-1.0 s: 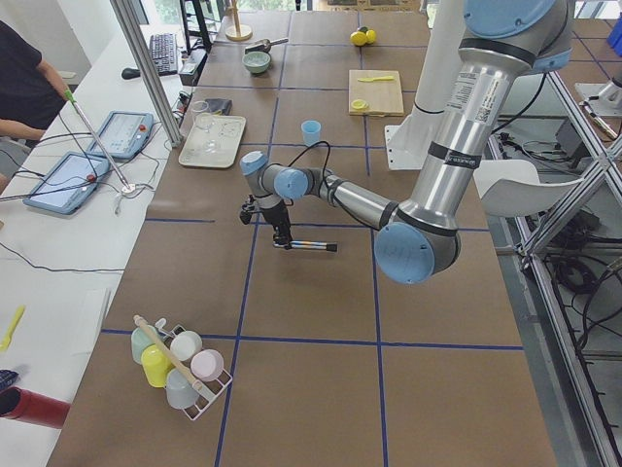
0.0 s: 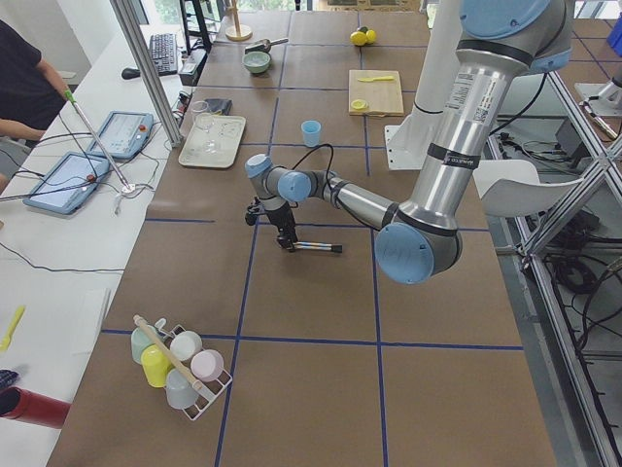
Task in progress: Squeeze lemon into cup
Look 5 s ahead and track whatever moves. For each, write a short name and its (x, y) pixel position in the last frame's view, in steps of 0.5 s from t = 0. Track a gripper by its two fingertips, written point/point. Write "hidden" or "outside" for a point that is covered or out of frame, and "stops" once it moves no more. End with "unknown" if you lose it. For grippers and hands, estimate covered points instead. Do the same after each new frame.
robot's left gripper: (291, 252)/(294, 242) (275, 254)/(279, 234) (244, 247)/(251, 224) (217, 270)/(230, 241) (229, 302)/(241, 270) (245, 325)/(258, 291) (247, 330)/(262, 297) (247, 328)/(262, 295) (247, 328)/(262, 295) (247, 328)/(260, 295) (247, 327)/(256, 293)

